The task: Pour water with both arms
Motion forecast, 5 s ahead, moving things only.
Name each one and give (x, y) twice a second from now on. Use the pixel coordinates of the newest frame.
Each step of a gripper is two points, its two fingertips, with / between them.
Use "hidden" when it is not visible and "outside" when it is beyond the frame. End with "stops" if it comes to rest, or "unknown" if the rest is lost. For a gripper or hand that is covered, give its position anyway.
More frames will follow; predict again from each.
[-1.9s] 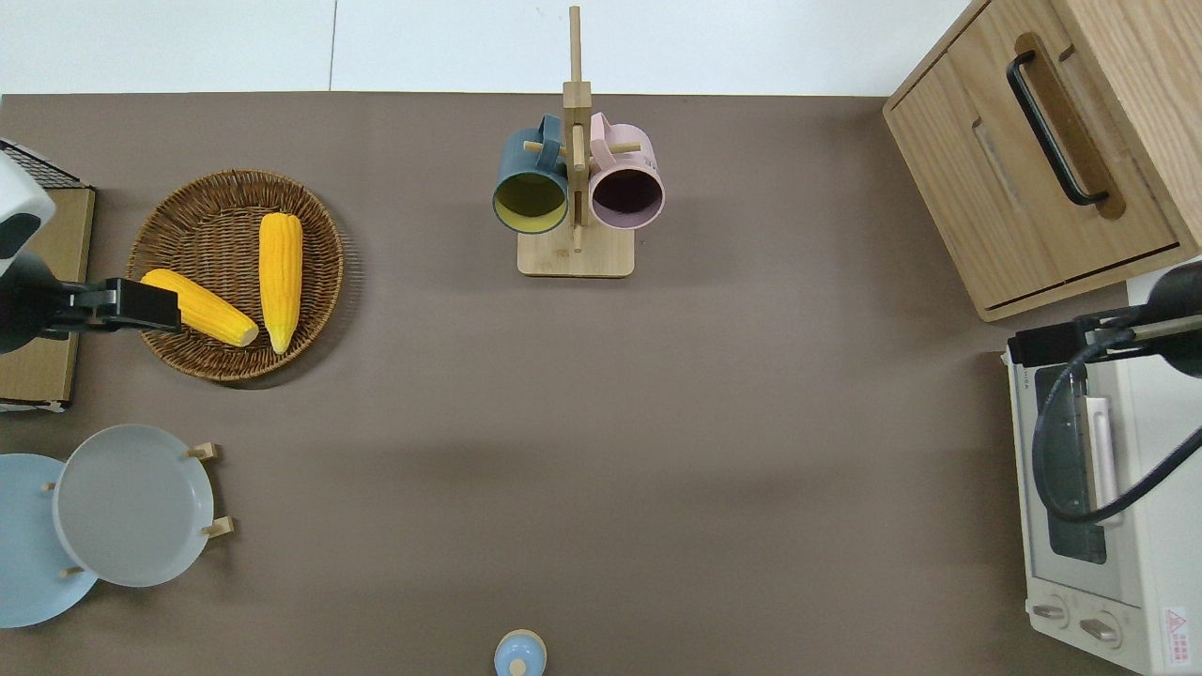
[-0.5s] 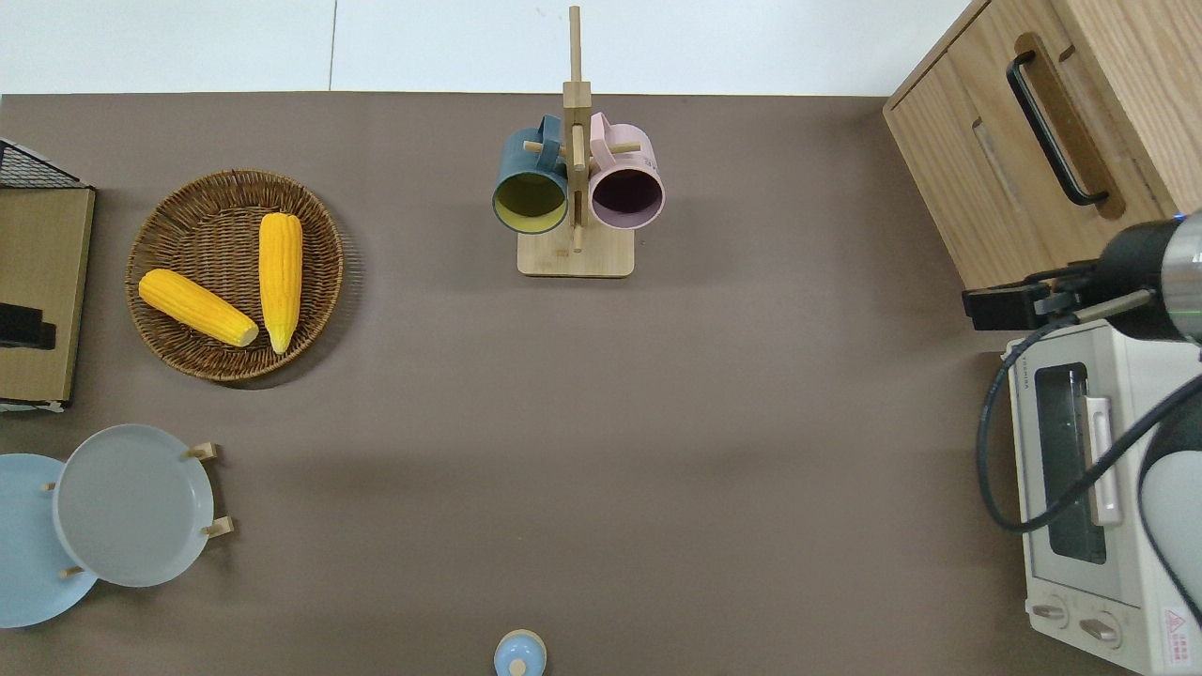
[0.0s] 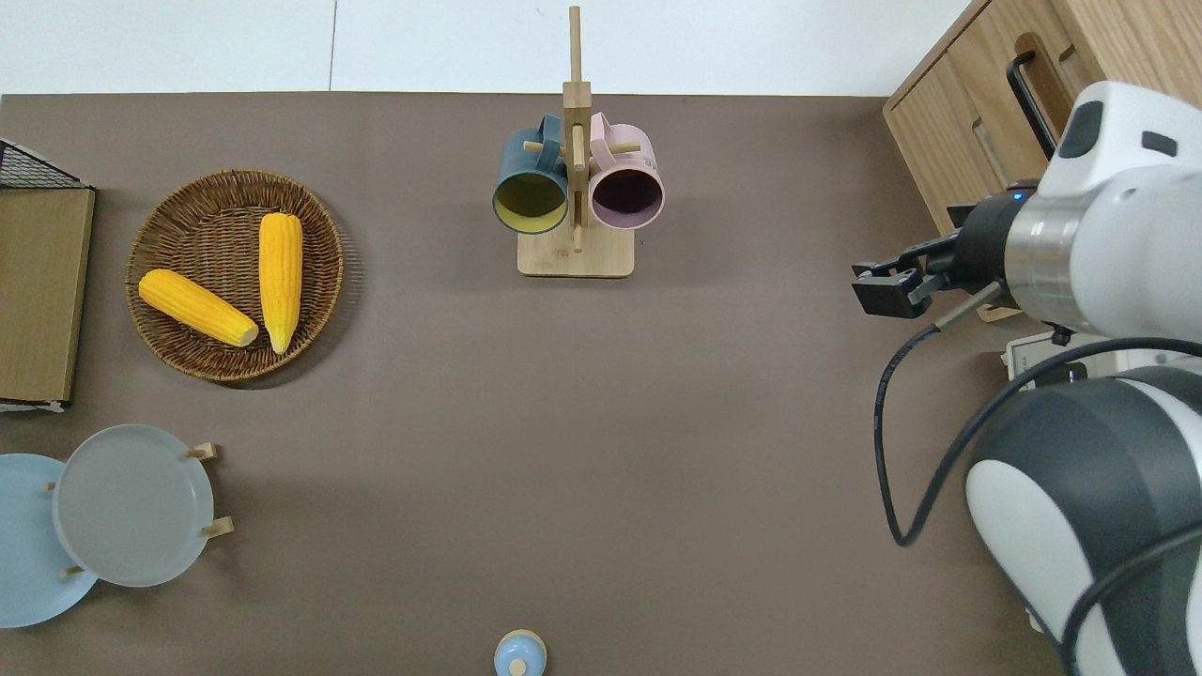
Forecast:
right gripper: (858, 274)/(862, 300) (758, 260)/(767, 285) (727, 244)/(743, 262) (693, 228)/(716, 242) (665, 210)/(691, 222) (645, 198)/(674, 206) (639, 193)/(670, 200) (635, 190)/(667, 195) (635, 188)/(667, 194) (641, 188)/(664, 192) (646, 188)/(661, 190)

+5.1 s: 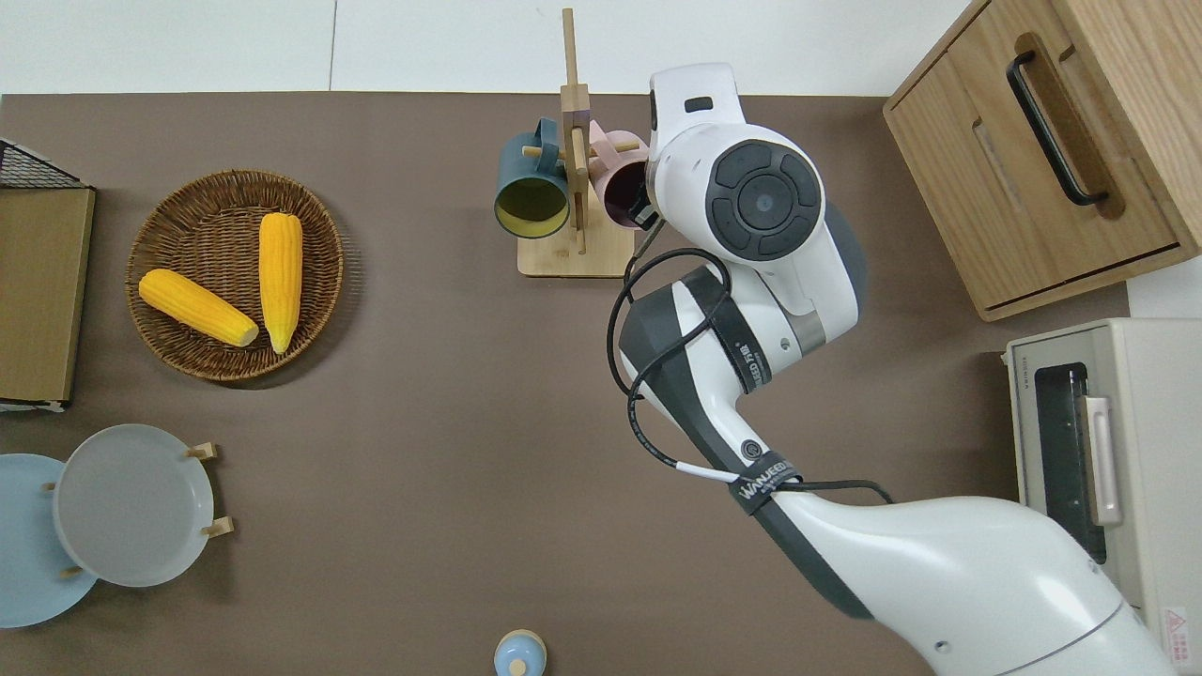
pink mug: (627, 177) (627, 177) (627, 176) (627, 175) (639, 173) (683, 169) (728, 165) (793, 184) (796, 272) (721, 300) (640, 325)
right gripper: (646, 188)/(661, 190) (648, 186)/(663, 188) (649, 185)/(664, 187) (649, 185)/(664, 186) (662, 183)/(677, 184) (708, 180)/(723, 176) (754, 176)/(769, 168) (821, 191)/(836, 182) (821, 276)/(838, 269) (745, 306)/(760, 312) (668, 334)/(683, 343)

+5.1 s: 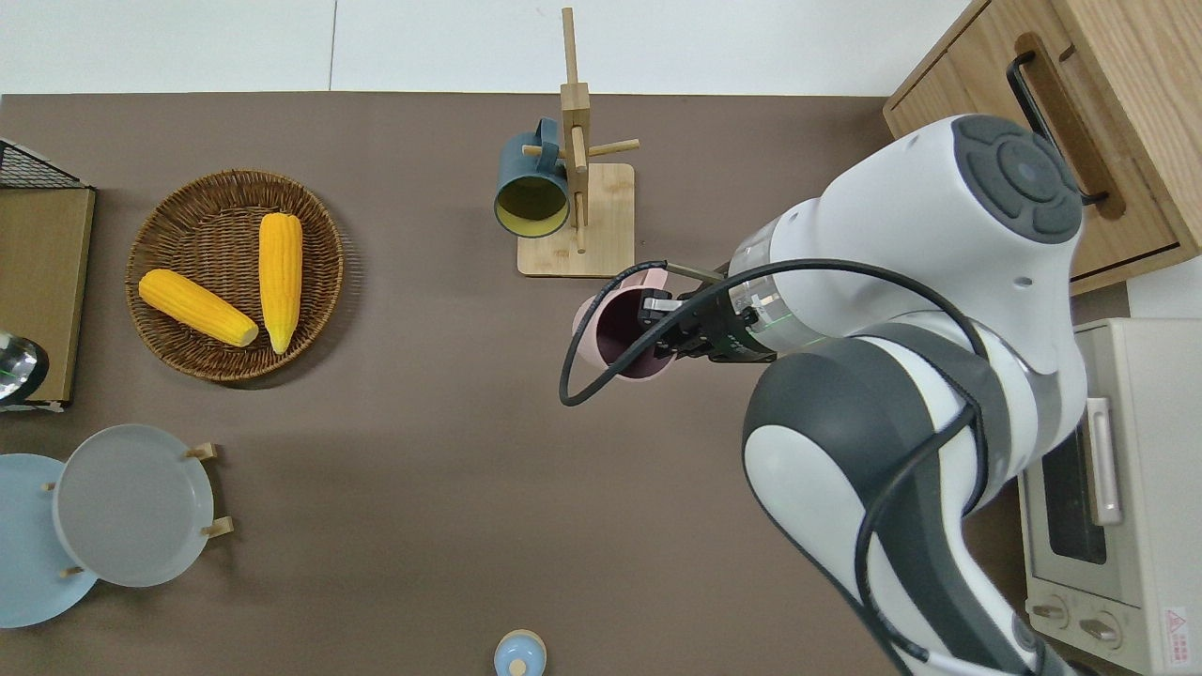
pink mug: (629, 329) (523, 350) (445, 364) (431, 363) (424, 353) (418, 351) (413, 346) (411, 354) stops
white and clear bottle: (8, 366) (38, 392) (51, 413) (74, 439) (94, 443) (103, 443) (105, 443) (107, 443) (109, 443) (120, 445) (133, 448)
left gripper: outside (56, 364)/(30, 423) (81, 392)/(53, 453) (121, 424)/(94, 486) (152, 430)/(122, 490) (165, 432)/(133, 492) (167, 432)/(135, 492) (169, 434)/(137, 492) (171, 434)/(139, 492) (180, 435)/(148, 494) (192, 438)/(159, 495)
right gripper: (657, 338)/(672, 347) (547, 367)/(560, 376) (464, 379)/(475, 389) (448, 375)/(459, 384) (439, 362)/(451, 372) (433, 360)/(445, 370) (424, 346)/(441, 370) (421, 338)/(448, 368) (422, 331)/(452, 360) (450, 318)/(474, 343) (559, 299)/(576, 326)

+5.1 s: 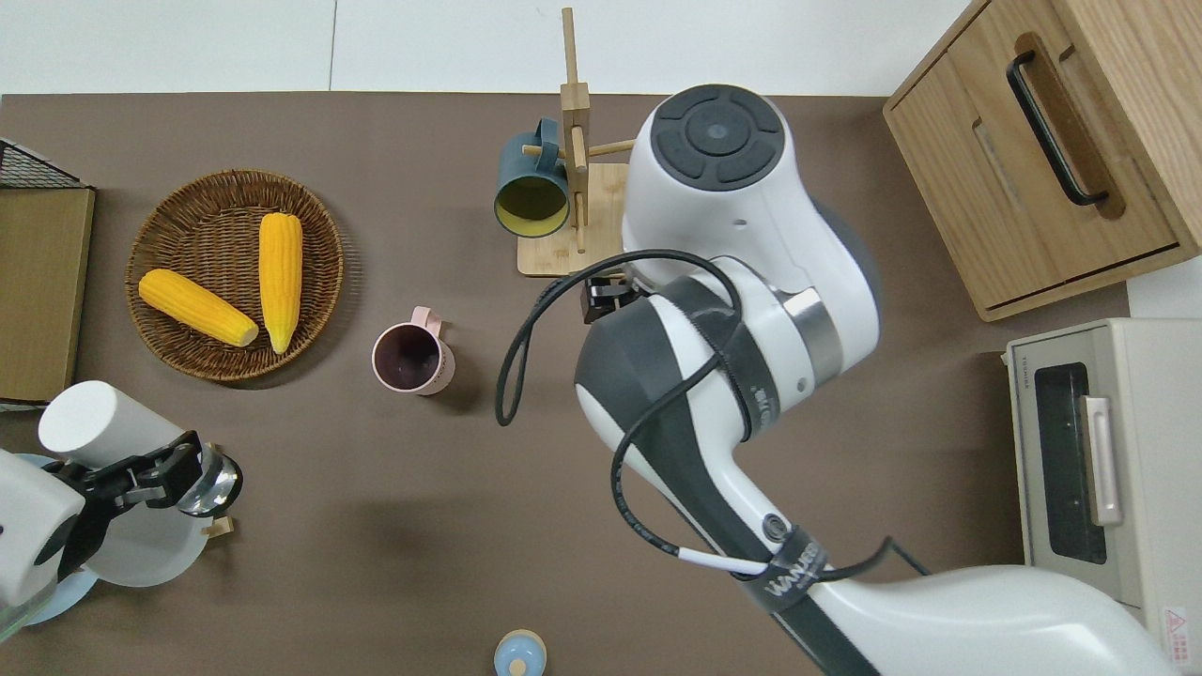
white and clear bottle: (137, 449) (193, 452) (258, 449) (291, 445) (327, 436) (358, 425) (372, 426) stops
left gripper: (195, 439)/(162, 496) (250, 446)/(214, 497) (309, 447)/(270, 493) (338, 443)/(295, 483) (370, 436)/(325, 468) (398, 429)/(350, 453) (409, 434)/(354, 447) (408, 437)/(348, 440) (410, 440)/(349, 443) (409, 430)/(346, 431) (406, 424)/(342, 423)
right gripper: (594, 293)/(608, 321) (776, 275)/(788, 302) (891, 296)/(900, 322) (945, 346)/(955, 372) (954, 336)/(964, 362) (958, 319)/(965, 347) stops

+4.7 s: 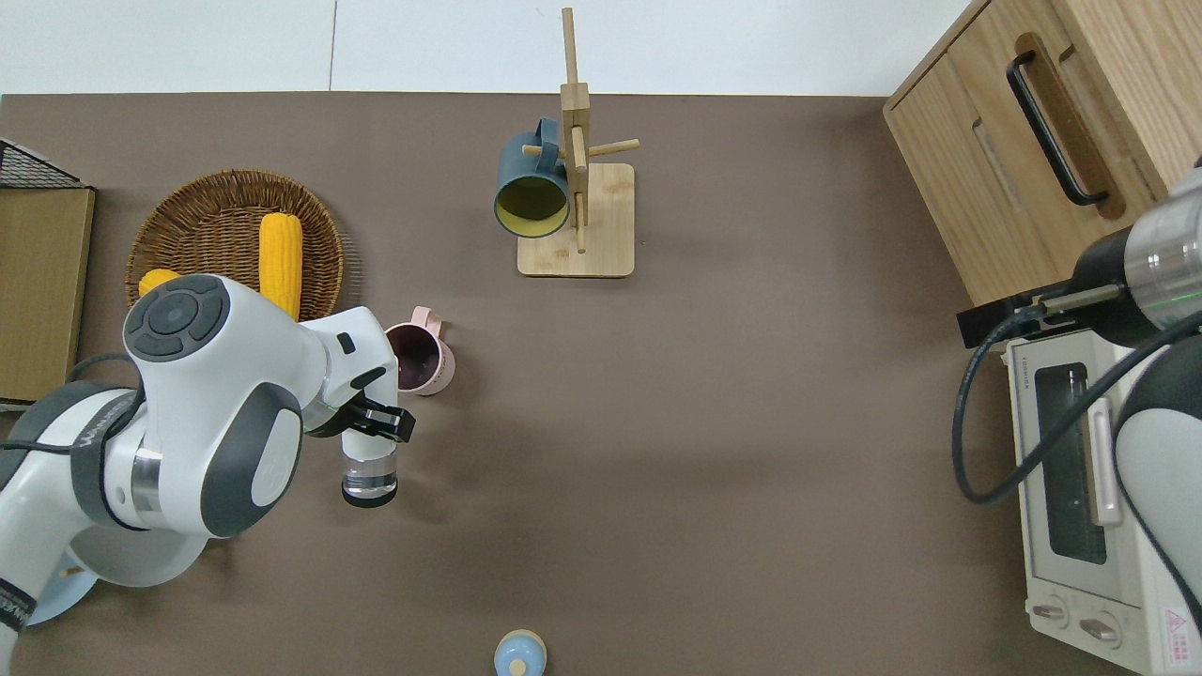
left gripper: (408, 426)/(344, 426) (405, 422)/(341, 419) (404, 420)/(339, 416) (404, 419)/(338, 415) (404, 413)/(337, 412) (409, 409)/(341, 414) (415, 409)/(346, 415) stops

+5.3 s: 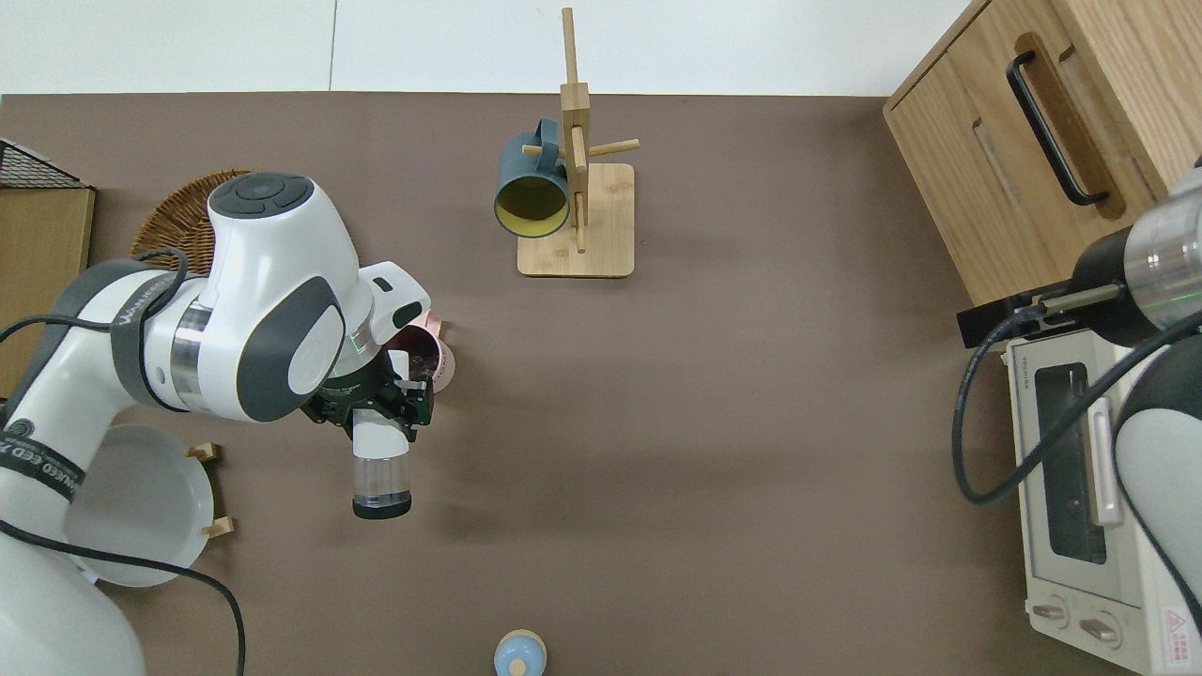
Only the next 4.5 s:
white and clear bottle: (381, 434) (381, 434) (383, 434) (383, 434) (382, 435) (381, 436) (383, 437) (376, 438) (337, 418) (306, 396)
left gripper: (421, 406)/(351, 409) (421, 406)/(351, 409) (423, 406)/(353, 409) (423, 406)/(353, 410) (422, 409)/(352, 415) (421, 412)/(352, 422) (421, 426)/(357, 442) (414, 435)/(354, 457) (377, 415)/(323, 446) (346, 392)/(297, 428)

